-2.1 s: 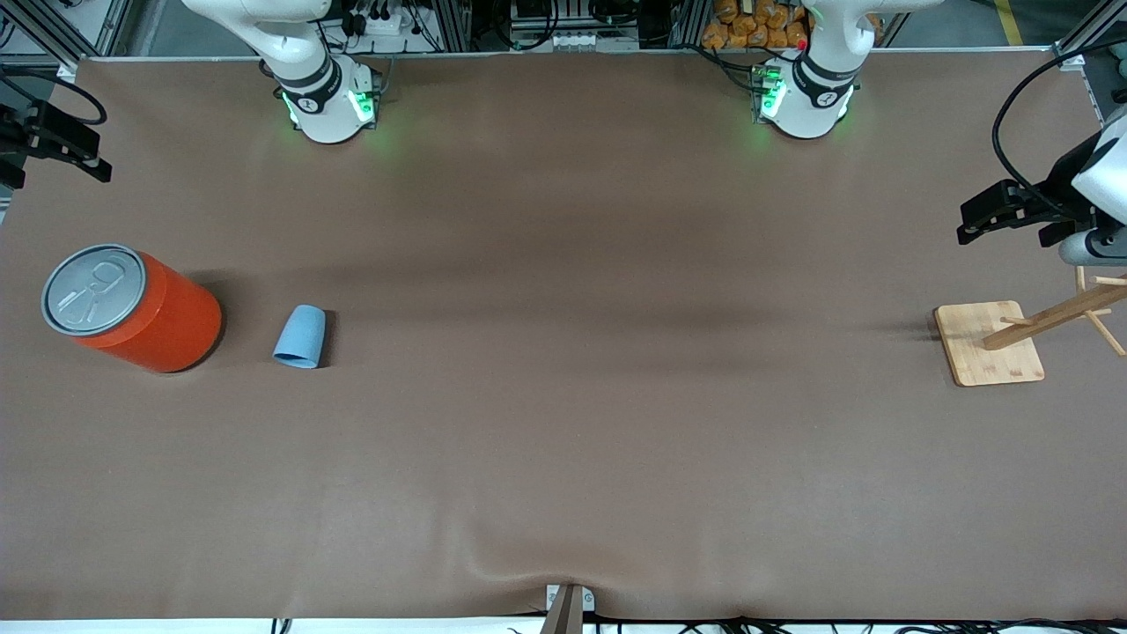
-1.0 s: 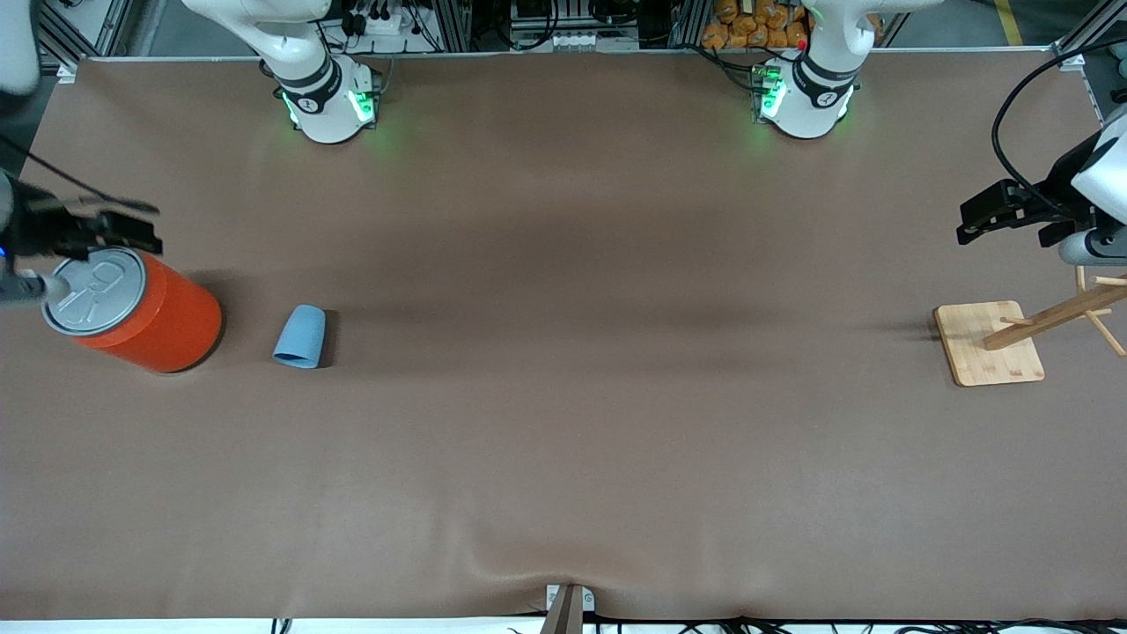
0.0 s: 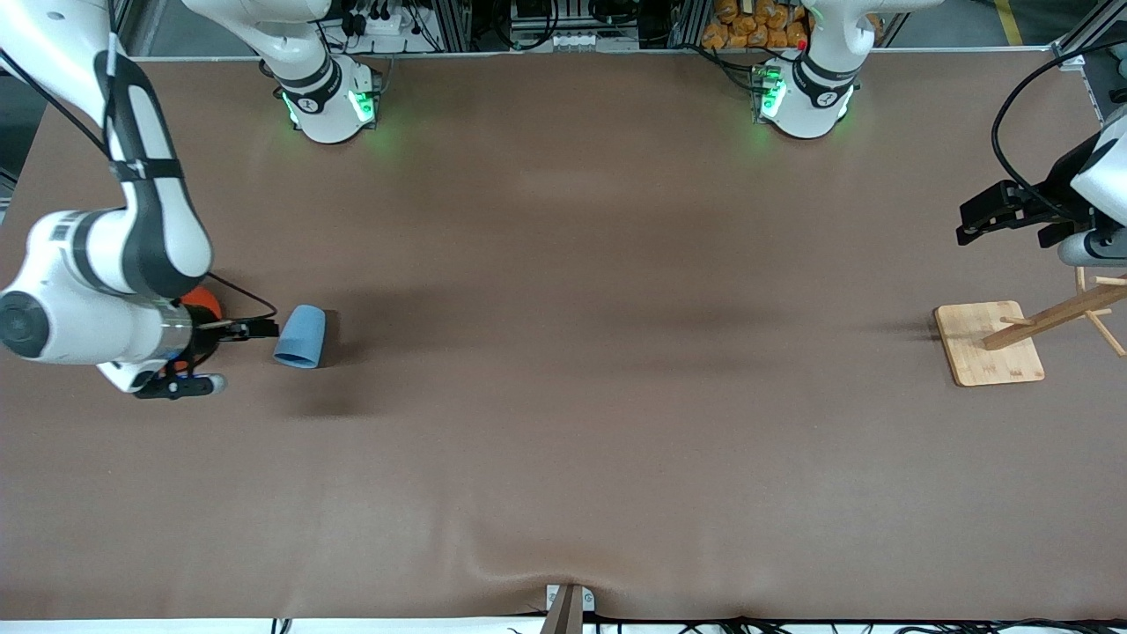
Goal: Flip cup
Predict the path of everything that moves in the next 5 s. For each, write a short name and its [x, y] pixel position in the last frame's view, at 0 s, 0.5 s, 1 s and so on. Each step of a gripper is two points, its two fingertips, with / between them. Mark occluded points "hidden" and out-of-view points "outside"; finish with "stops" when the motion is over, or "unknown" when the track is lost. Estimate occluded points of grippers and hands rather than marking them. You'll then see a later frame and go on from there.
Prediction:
blue cup: [301, 336] [301, 336] [299, 337] [309, 346] [397, 357] [532, 356] [566, 340] [600, 323] [602, 320] stops
robot's left gripper: [963, 239]/[1038, 240] [963, 239]/[1038, 240] [962, 239]/[1038, 240] [963, 240]/[1038, 241] [963, 241]/[1038, 242] [963, 241]/[1038, 242] [963, 241]/[1038, 242] [957, 246]/[1032, 247] [947, 295]/[1013, 293] [855, 320]/[905, 313] [759, 324]/[799, 317]
robot's right gripper: [226, 334]/[274, 330] [271, 339]/[316, 333] [267, 340]/[313, 332] [277, 340]/[313, 332] [354, 362]/[393, 340] [547, 366]/[567, 329] [600, 340]/[603, 306] [600, 337]/[604, 304] [599, 335]/[605, 297] [599, 337]/[606, 297] [590, 322]/[598, 280]

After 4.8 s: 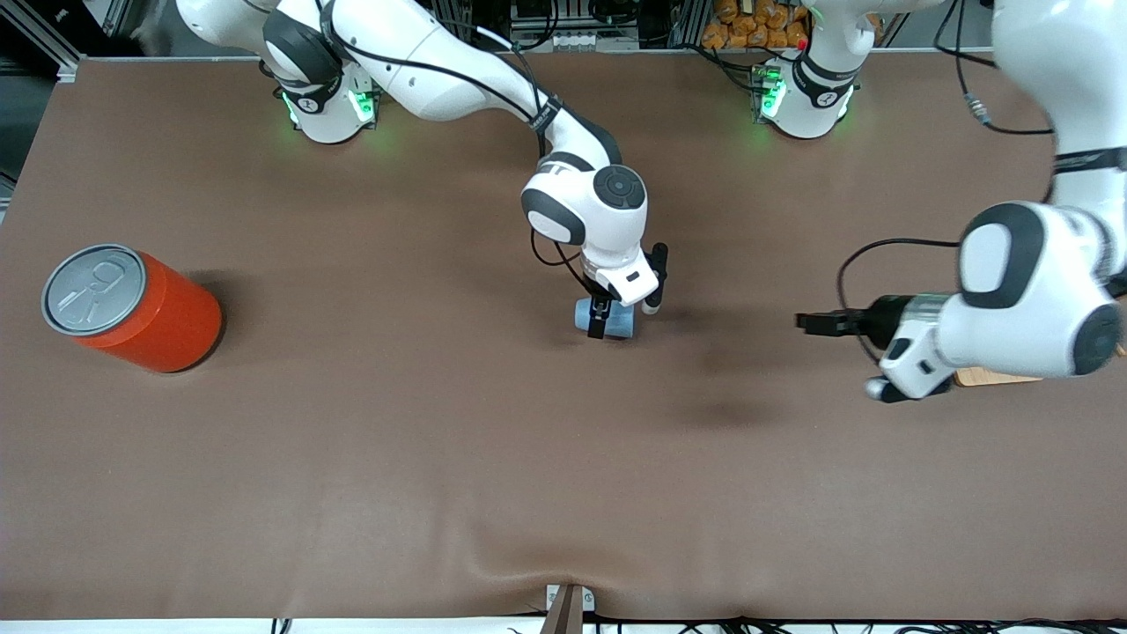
blue cup: [604, 317] [605, 309] [606, 303] [606, 299] [606, 299] [614, 295] [661, 329] hidden hidden hidden [761, 359]
robot's left gripper: [797, 321]/[842, 315] [713, 325]/[750, 317] [651, 321]/[683, 311] [604, 314]/[636, 303] [597, 309]/[627, 299] [599, 305]/[607, 303] [636, 330]/[638, 329] [724, 365]/[727, 364] [754, 370]/[756, 370] [742, 379]/[766, 373] [808, 370]/[868, 360]
robot's right gripper: [594, 335]/[602, 295] [578, 304]/[592, 260] [336, 383]/[390, 338] [146, 351]/[220, 318] [86, 267]/[164, 260] [73, 189]/[147, 192] [42, 183]/[116, 185] [35, 181]/[109, 183] [44, 175]/[118, 176] stops

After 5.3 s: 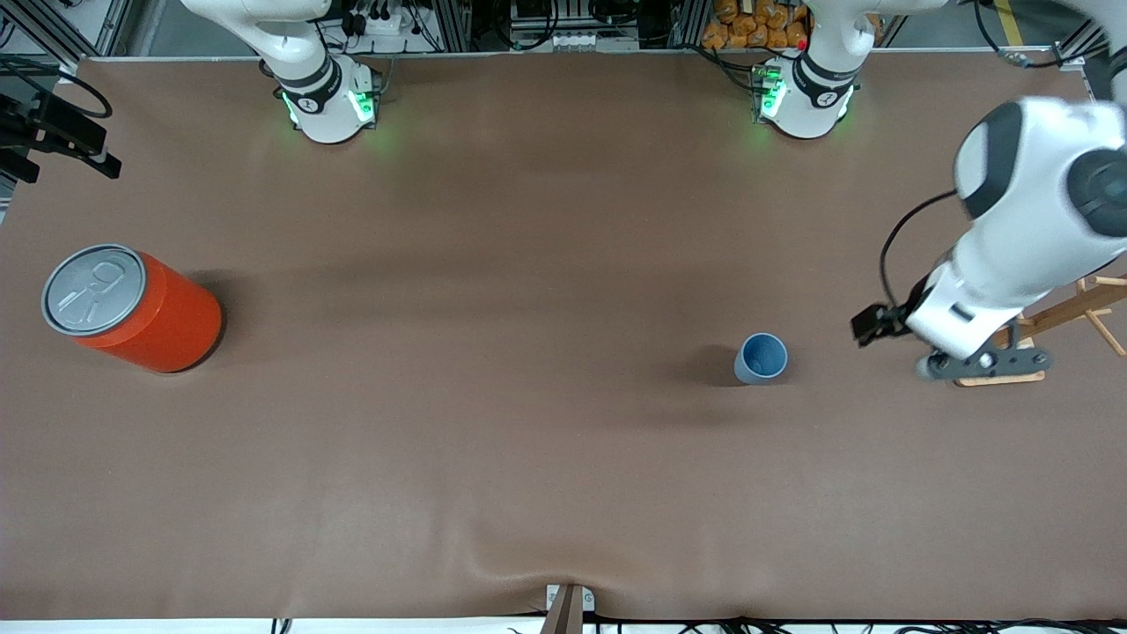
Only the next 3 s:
robot's left gripper: [863, 341]/[927, 337] [912, 259]/[983, 267] [946, 219]/[1022, 228] [972, 205]/[1049, 212] [979, 201]/[1056, 207] [972, 204]/[1049, 205] [969, 203]/[1046, 205]

